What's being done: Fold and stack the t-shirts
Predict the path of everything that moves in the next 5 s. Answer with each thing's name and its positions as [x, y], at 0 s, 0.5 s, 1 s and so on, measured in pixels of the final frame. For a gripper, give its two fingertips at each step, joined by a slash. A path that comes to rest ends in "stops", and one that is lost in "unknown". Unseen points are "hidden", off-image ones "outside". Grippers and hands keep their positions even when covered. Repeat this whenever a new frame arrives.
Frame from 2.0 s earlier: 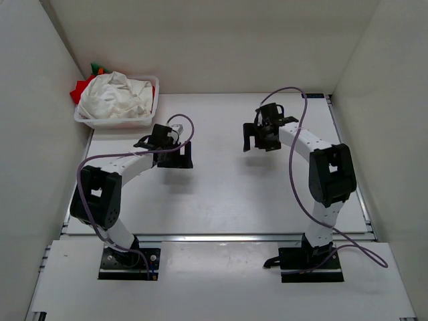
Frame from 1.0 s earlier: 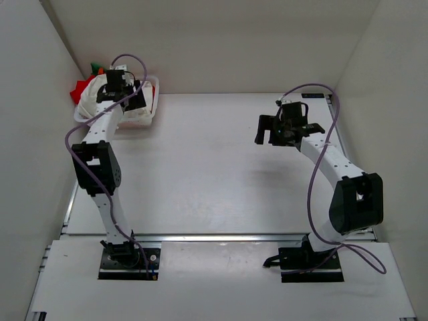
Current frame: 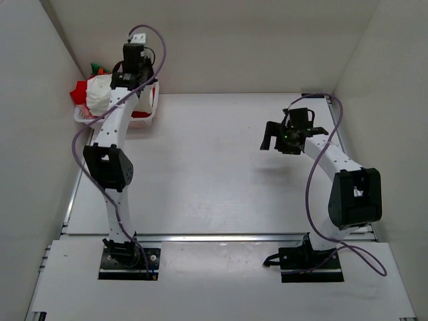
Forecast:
white t-shirt: [121, 92] [209, 121] [230, 174] [221, 182] [209, 176] [213, 143] [217, 138] [217, 138] [217, 138] [215, 138] [213, 140]
robot's left gripper: [151, 76]/[151, 76] [167, 29]/[167, 29] [185, 131]/[185, 131] [162, 132]/[162, 132] [160, 123]/[160, 123] [167, 89]/[173, 87] [167, 142]/[179, 139] [175, 180]/[189, 177] [186, 178]/[189, 178] [185, 180]/[185, 180] [176, 185]/[176, 185]
robot's right gripper: [261, 148]/[282, 152] [274, 152]/[290, 156] [274, 156]/[293, 161] [272, 174]/[289, 177] [276, 191]/[287, 193] [283, 151]/[295, 153] [280, 162]/[300, 168] [276, 173]/[295, 180] [276, 172]/[296, 180] [274, 173]/[293, 181] [274, 162]/[285, 168]

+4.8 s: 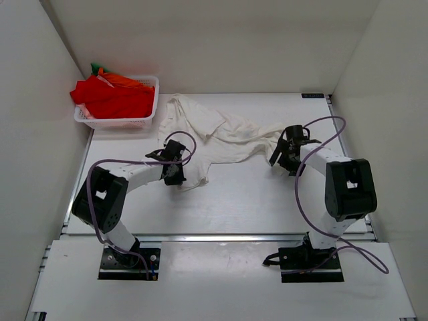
white t-shirt: [215, 139] [210, 142] [219, 123] [222, 129] [224, 126] [218, 93] [224, 136] [226, 162] [225, 159] [224, 155] [223, 153]
robot's left gripper: [180, 183]/[180, 183] [172, 184]/[172, 184] [158, 96]/[158, 96] [119, 37]/[119, 37] [156, 49]/[156, 49] [125, 16]/[125, 16] [162, 162]/[162, 162] [160, 188]/[160, 188] [160, 162]/[160, 162] [163, 147]/[163, 147] [166, 137]/[166, 137]
robot's right gripper: [273, 165]/[289, 174] [277, 167]/[278, 168] [296, 116]/[297, 117] [328, 79]/[330, 80] [300, 75]/[302, 76] [330, 54]/[331, 55] [292, 165]/[293, 166] [293, 204]/[295, 205] [294, 201]/[296, 201] [297, 188]/[299, 189] [295, 181]/[297, 183]

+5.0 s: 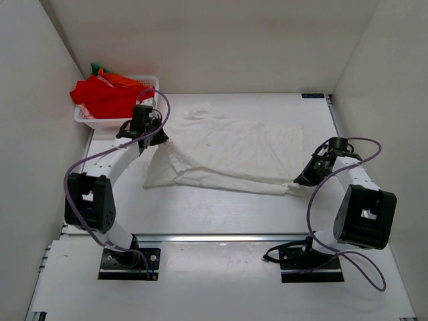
white t-shirt: [223, 153] [224, 151] [224, 150] [224, 150] [224, 150] [224, 150] [224, 153] [224, 157] [224, 159] [224, 158] [226, 163]
robot's left gripper: [166, 137]/[166, 137] [162, 116]/[167, 114] [151, 168]/[156, 167] [148, 180]/[157, 178] [152, 180]/[154, 179] [152, 179]/[152, 179] [149, 179]/[149, 179] [145, 175]/[145, 175] [149, 158]/[151, 157] [164, 162]/[164, 162] [165, 185]/[165, 185]
robot's right gripper: [295, 181]/[297, 183] [301, 163]/[308, 176] [300, 179]/[310, 186] [295, 188]/[306, 193] [297, 187]/[310, 193] [300, 186]/[302, 187] [302, 189]/[303, 189] [305, 199]/[306, 199] [303, 191]/[318, 196] [285, 183]/[297, 188] [288, 165]/[299, 170]

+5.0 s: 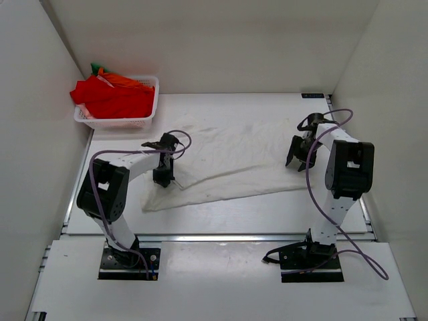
white t-shirt: [226, 162] [224, 172] [224, 172] [224, 172] [224, 172] [224, 172] [224, 173] [224, 176] [224, 183] [224, 185] [224, 187]
robot's left gripper: [165, 185]/[165, 185] [160, 168]/[160, 168] [177, 123]/[184, 122] [178, 121]/[189, 121] [177, 127]/[191, 128] [184, 128]/[184, 128] [177, 128]/[177, 128] [167, 146]/[167, 146] [159, 158]/[159, 158] [160, 168]/[160, 168] [158, 174]/[158, 174]
robot's right gripper: [288, 165]/[299, 170] [290, 171]/[303, 175] [290, 132]/[304, 136] [285, 130]/[299, 135] [281, 130]/[296, 135] [283, 135]/[284, 135] [288, 133]/[289, 133] [293, 144]/[294, 144] [296, 155]/[297, 155] [299, 160]/[300, 161] [300, 170]/[313, 174]

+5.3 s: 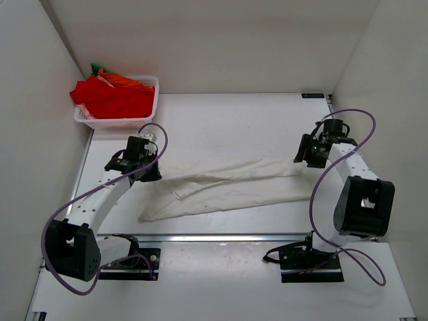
white t-shirt: [224, 187] [224, 187] [224, 186] [226, 182] [228, 175] [226, 179] [225, 184] [225, 185] [224, 186] [225, 181] [225, 172]
robot's left gripper: [160, 176]/[160, 176] [161, 180]/[161, 180] [161, 181]/[161, 181] [158, 162]/[158, 162] [159, 146]/[159, 146] [158, 158]/[158, 158] [159, 176]/[159, 176] [160, 185]/[161, 185] [166, 185]/[168, 184] [185, 160]/[185, 160] [200, 127]/[200, 127]
robot's right gripper: [295, 161]/[307, 165] [287, 162]/[295, 164] [290, 160]/[292, 160] [294, 139]/[295, 139] [295, 117]/[296, 117] [295, 138]/[296, 138] [299, 154]/[301, 154] [300, 166]/[308, 169] [291, 152]/[299, 154] [280, 173]/[285, 174] [244, 205]/[250, 208]

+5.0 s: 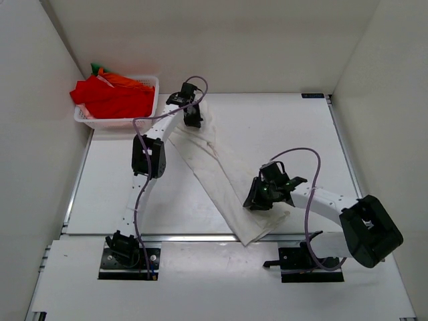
white t-shirt: [226, 172] [216, 176] [216, 176] [215, 174] [214, 173] [214, 173] [214, 173] [214, 173] [213, 163] [210, 150] [209, 144]
robot's left gripper: [200, 127]/[200, 127] [209, 114]/[209, 114] [191, 114]/[191, 114] [196, 129]/[196, 129] [202, 120]/[202, 120] [198, 143]/[201, 142] [183, 219]/[190, 219] [196, 231]/[201, 231] [197, 218]/[197, 218] [189, 172]/[189, 172] [185, 151]/[185, 151]
robot's right gripper: [244, 205]/[250, 208] [212, 213]/[219, 212] [228, 165]/[234, 164] [225, 169]/[229, 168] [221, 169]/[231, 166] [240, 180]/[250, 179] [247, 221]/[257, 222] [246, 231]/[250, 231] [241, 220]/[242, 220] [240, 163]/[242, 163] [231, 139]/[232, 139]

